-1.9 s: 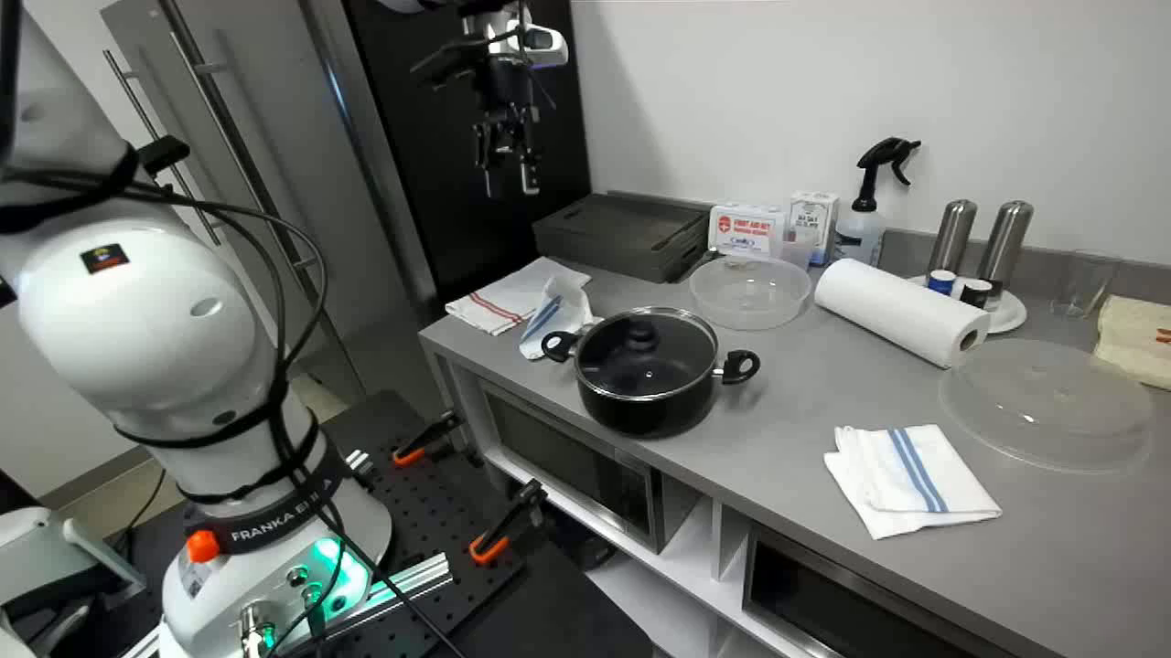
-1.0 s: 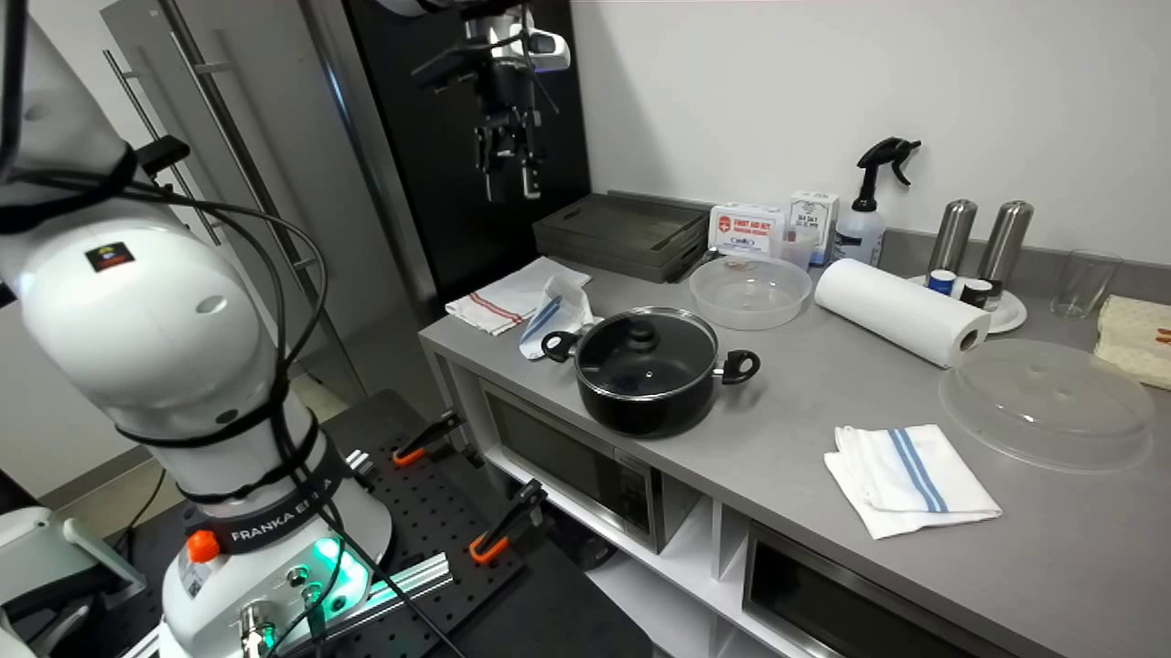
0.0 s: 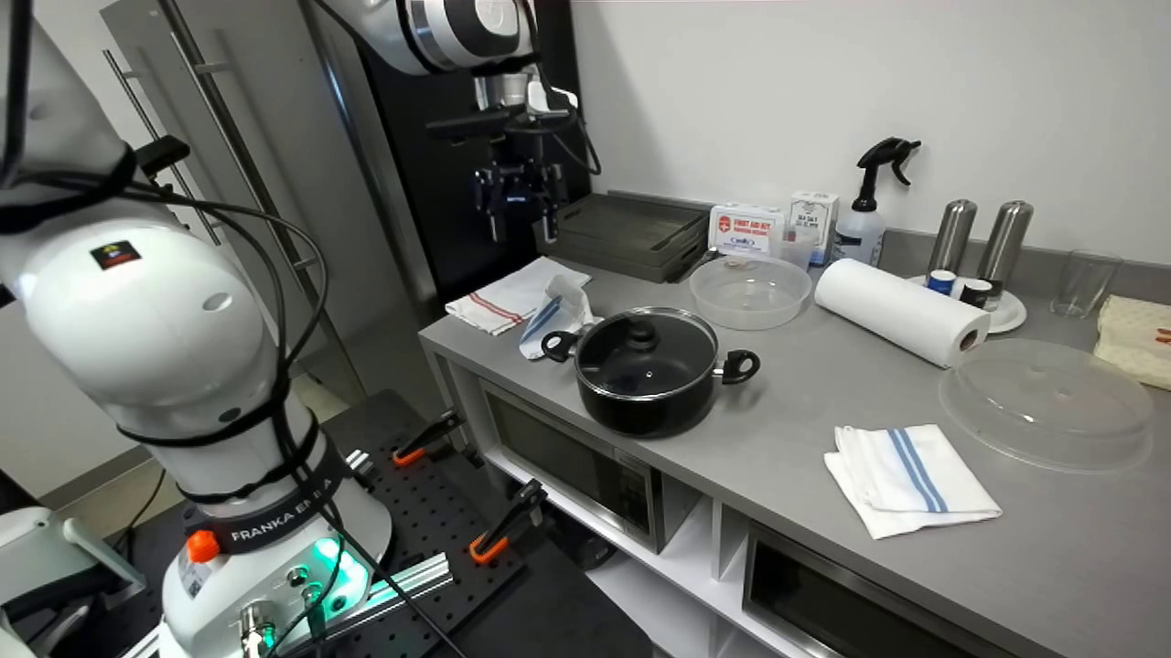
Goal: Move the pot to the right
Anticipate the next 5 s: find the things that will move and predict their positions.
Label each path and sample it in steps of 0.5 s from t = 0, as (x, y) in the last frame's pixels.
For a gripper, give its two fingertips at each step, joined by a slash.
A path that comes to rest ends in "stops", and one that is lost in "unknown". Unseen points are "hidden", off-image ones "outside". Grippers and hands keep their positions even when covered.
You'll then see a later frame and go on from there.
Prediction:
gripper: (553, 241)/(507, 241) (564, 258)/(516, 257) (563, 289)/(517, 284) (559, 312)/(514, 305) (557, 327)/(513, 319) (548, 342)/(504, 332) (543, 343)/(499, 334) (550, 339)/(507, 330) stops

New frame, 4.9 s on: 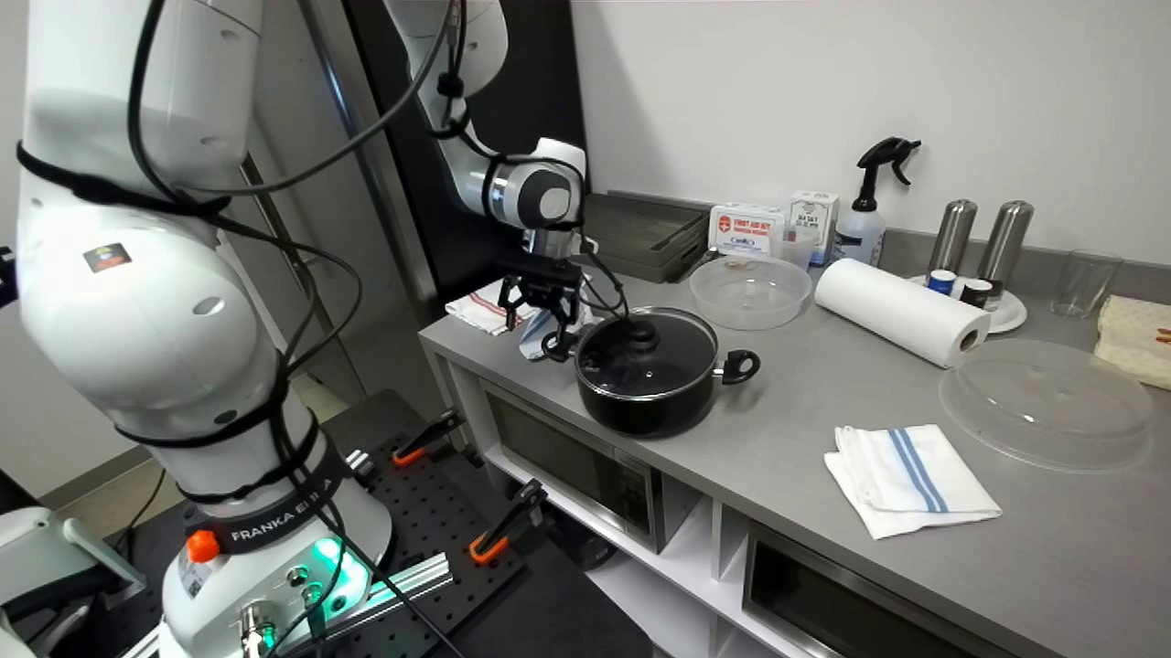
black pot with glass lid: (646, 369) (646, 369) (646, 369) (646, 369) (646, 369) (646, 369) (648, 368) (649, 368) (661, 370) (688, 373) (722, 374)
gripper: (558, 341)/(515, 331) (558, 343)/(515, 332) (552, 354)/(509, 343) (552, 350)/(509, 339) (551, 350)/(509, 339) (550, 351)/(522, 343) (543, 351)/(536, 349) (545, 351)/(538, 349) (561, 350)/(554, 349) (587, 348)/(580, 346) (617, 343)/(610, 341)

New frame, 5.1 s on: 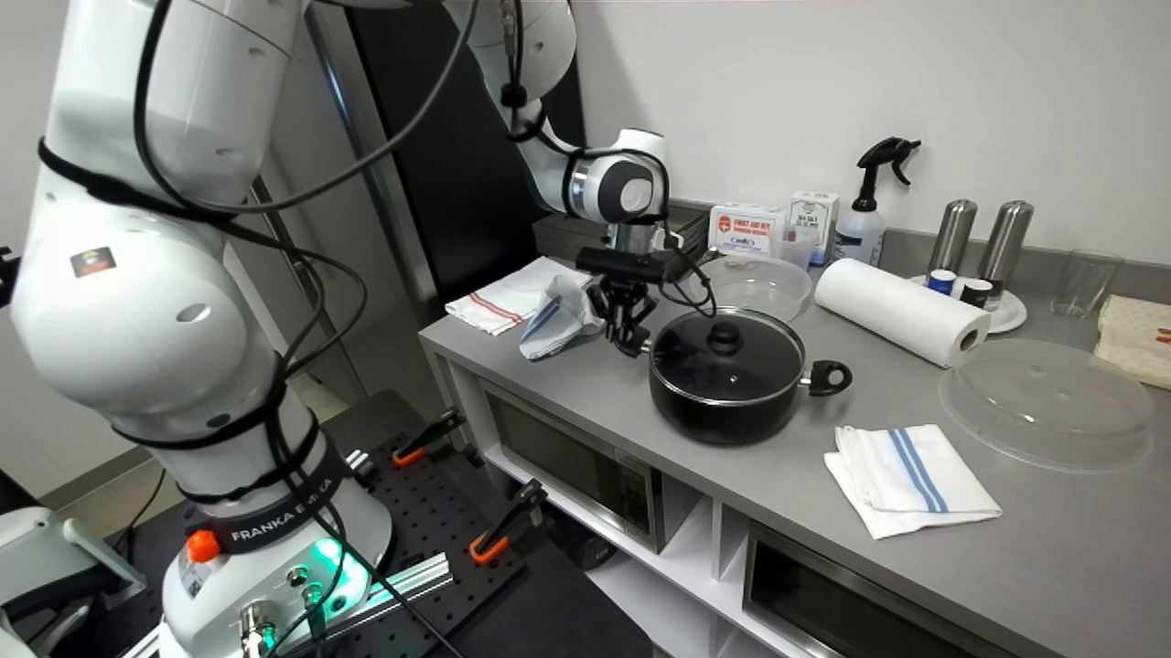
black pot with glass lid: (726, 375) (757, 379) (785, 381) (796, 374) (808, 370) (822, 362) (833, 353) stops
gripper: (621, 344)/(614, 342) (653, 352)/(645, 350) (674, 345)/(666, 344) (683, 345)/(676, 344) (693, 344)/(685, 343) (707, 342)/(699, 342) (720, 336)/(712, 337) (730, 334)/(722, 335) (730, 335)/(722, 336) (734, 333)/(717, 336) (748, 323)/(704, 330)

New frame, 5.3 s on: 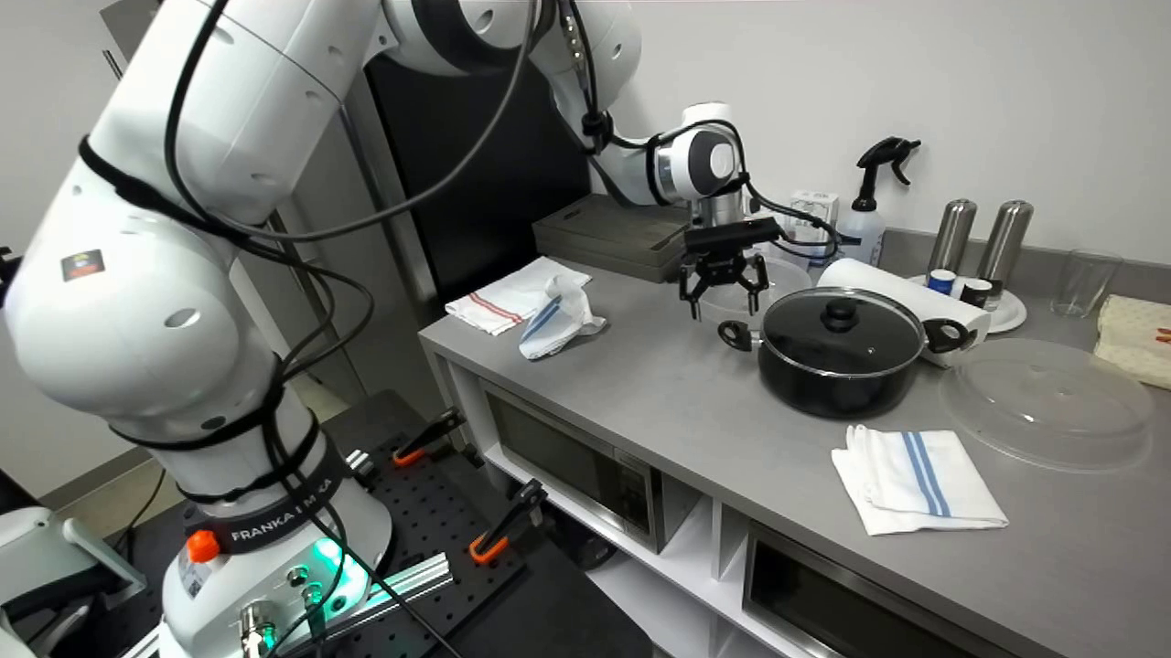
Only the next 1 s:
gripper: (752, 314)/(703, 322) (746, 283)/(694, 288) (707, 278)/(655, 268)

